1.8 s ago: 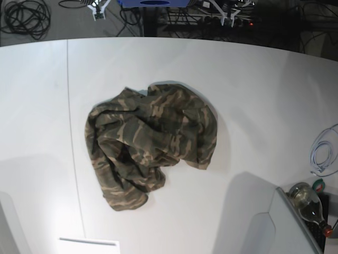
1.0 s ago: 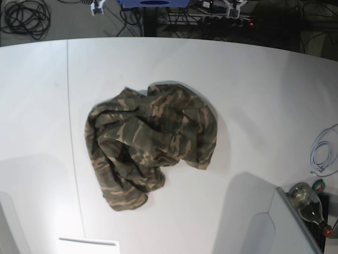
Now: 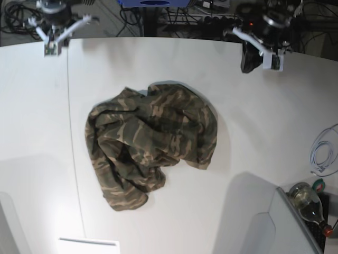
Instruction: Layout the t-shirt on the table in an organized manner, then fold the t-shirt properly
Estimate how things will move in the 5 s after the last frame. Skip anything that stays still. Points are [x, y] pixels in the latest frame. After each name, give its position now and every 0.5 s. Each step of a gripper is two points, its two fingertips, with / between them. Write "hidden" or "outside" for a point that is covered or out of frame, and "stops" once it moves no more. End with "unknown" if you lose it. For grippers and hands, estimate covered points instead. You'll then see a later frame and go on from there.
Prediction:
camouflage t-shirt: [148, 140] [148, 140] [148, 140] [148, 140] [146, 136] [137, 129] [121, 123] [114, 127] [118, 140] [119, 146] [119, 146]
robot's left gripper: [245, 70]/[245, 70] [239, 97]/[221, 98] [284, 93]/[280, 94] [318, 81]/[318, 81] [317, 83]/[317, 83] [279, 108]/[279, 108] [156, 171]/[156, 171] [146, 157]/[146, 157] [159, 135]/[159, 135] [243, 138]/[242, 138] [288, 100]/[276, 102]
robot's right gripper: [65, 49]/[65, 49] [83, 100]/[61, 99] [157, 95]/[136, 107] [201, 90]/[185, 106] [193, 94]/[192, 95] [131, 72]/[130, 73] [90, 62]/[90, 63] [43, 81]/[42, 81] [41, 147]/[41, 147] [53, 123]/[30, 125] [111, 82]/[91, 81]

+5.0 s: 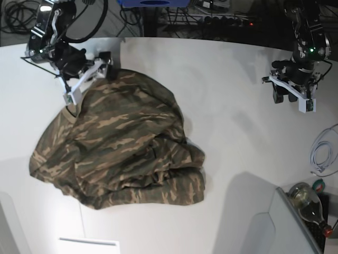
camouflage t-shirt: [119, 146] [119, 146] [112, 140] [104, 135] [98, 130] [105, 131] [104, 136] [104, 136] [104, 137] [103, 133] [102, 130]
robot's left gripper: [288, 100]/[276, 102] [246, 104]/[233, 104] [196, 121]/[183, 120] [194, 145]/[182, 145] [166, 163]/[166, 163] [209, 189]/[209, 189] [185, 183]/[185, 183] [245, 122]/[245, 123] [307, 88]/[306, 88] [305, 83]/[305, 83] [290, 82]/[290, 82]
robot's right gripper: [111, 82]/[91, 81] [107, 84]/[107, 84] [87, 75]/[86, 75] [80, 68]/[79, 69] [65, 60]/[64, 60] [37, 74]/[37, 75] [27, 98]/[27, 98] [35, 97]/[17, 105] [141, 60]/[126, 80] [154, 75]/[144, 86] [133, 69]/[133, 70]

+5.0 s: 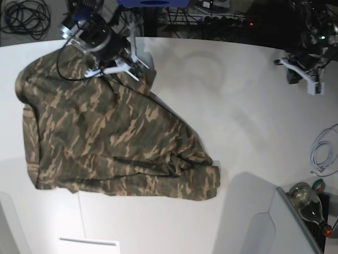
camouflage t-shirt: [102, 130] [101, 137] [98, 138] [97, 138] [97, 137] [98, 130] [99, 126] [99, 126] [107, 123] [112, 121] [112, 121]
robot's left gripper: [290, 82]/[290, 82] [279, 87]/[279, 87] [280, 88]/[280, 88] [298, 83]/[298, 84] [297, 83]/[297, 83] [281, 90]/[281, 90] [227, 108]/[222, 108] [205, 131]/[197, 133] [219, 118]/[219, 118] [255, 93]/[254, 93] [257, 106]/[257, 106]
robot's right gripper: [133, 69]/[133, 70] [51, 111]/[50, 111] [55, 127]/[35, 134] [138, 92]/[124, 109] [135, 96]/[126, 108] [146, 92]/[145, 93] [137, 99]/[137, 100] [137, 98]/[137, 99] stops

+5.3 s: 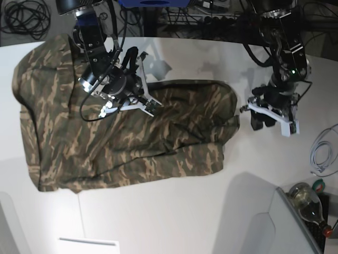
camouflage t-shirt: [112, 121] [112, 121] [112, 121] [111, 121] [109, 123] [105, 124] [105, 124] [105, 124] [108, 123] [123, 121] [135, 120]
robot's left gripper: [265, 125]/[254, 128] [241, 140]/[229, 141] [255, 127]/[236, 128] [245, 131]/[222, 133] [236, 152]/[234, 153] [195, 159]/[193, 160] [229, 158]/[202, 163] [244, 107]/[225, 115] [216, 128]/[201, 133] [261, 101]/[260, 102] [248, 94]/[247, 95]
robot's right gripper: [138, 95]/[138, 96] [139, 95]/[138, 96] [139, 96]/[138, 97] [139, 95]/[138, 96] [138, 96]/[138, 96] [131, 97]/[130, 98] [130, 94]/[129, 95] [131, 93]/[130, 94] [131, 93]/[130, 94] [146, 96]/[145, 97] [134, 84]/[127, 92]

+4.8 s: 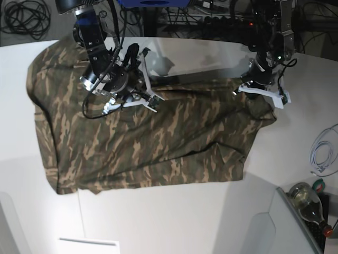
camouflage t-shirt: [135, 121] [134, 118] [134, 118] [135, 117] [135, 117] [135, 117] [135, 117] [138, 116] [141, 115] [143, 114] [145, 113]
robot's left gripper: [253, 94]/[252, 95] [248, 102]/[231, 111] [234, 125]/[217, 134] [260, 136]/[243, 146] [296, 83]/[282, 90] [283, 98]/[266, 101] [270, 104]/[262, 105] [264, 97]/[264, 97] [278, 112]/[278, 112] [267, 105]/[266, 105] [309, 86]/[291, 89]
robot's right gripper: [139, 90]/[138, 92] [132, 94]/[124, 104] [139, 105]/[133, 114] [128, 104]/[120, 112] [130, 104]/[123, 112] [133, 101]/[125, 110] [133, 101]/[125, 109] [132, 101]/[125, 109] [133, 106]/[125, 114] [132, 97]/[124, 105] [131, 93]/[122, 102]

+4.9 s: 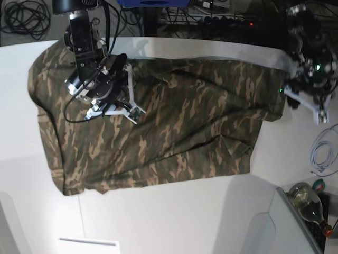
camouflage t-shirt: [145, 113] [145, 113] [145, 113] [146, 112] [146, 112] [146, 112] [143, 119] [135, 144] [134, 150] stops
robot's left gripper: [312, 102]/[293, 105] [294, 60]/[281, 67] [292, 76]/[280, 85] [280, 84]/[280, 84] [286, 84]/[285, 84] [286, 81]/[285, 81] [278, 84]/[277, 84] [252, 140]/[251, 140] [257, 134]/[256, 134] [258, 125]/[257, 125] [260, 125]/[259, 125]
robot's right gripper: [131, 96]/[123, 105] [136, 89]/[128, 98] [137, 86]/[128, 94] [63, 101]/[53, 102] [81, 87]/[61, 91] [103, 105]/[84, 111] [58, 104]/[58, 104] [55, 150]/[55, 150] [87, 141]/[65, 149] [92, 145]/[73, 148] [81, 143]/[80, 143]

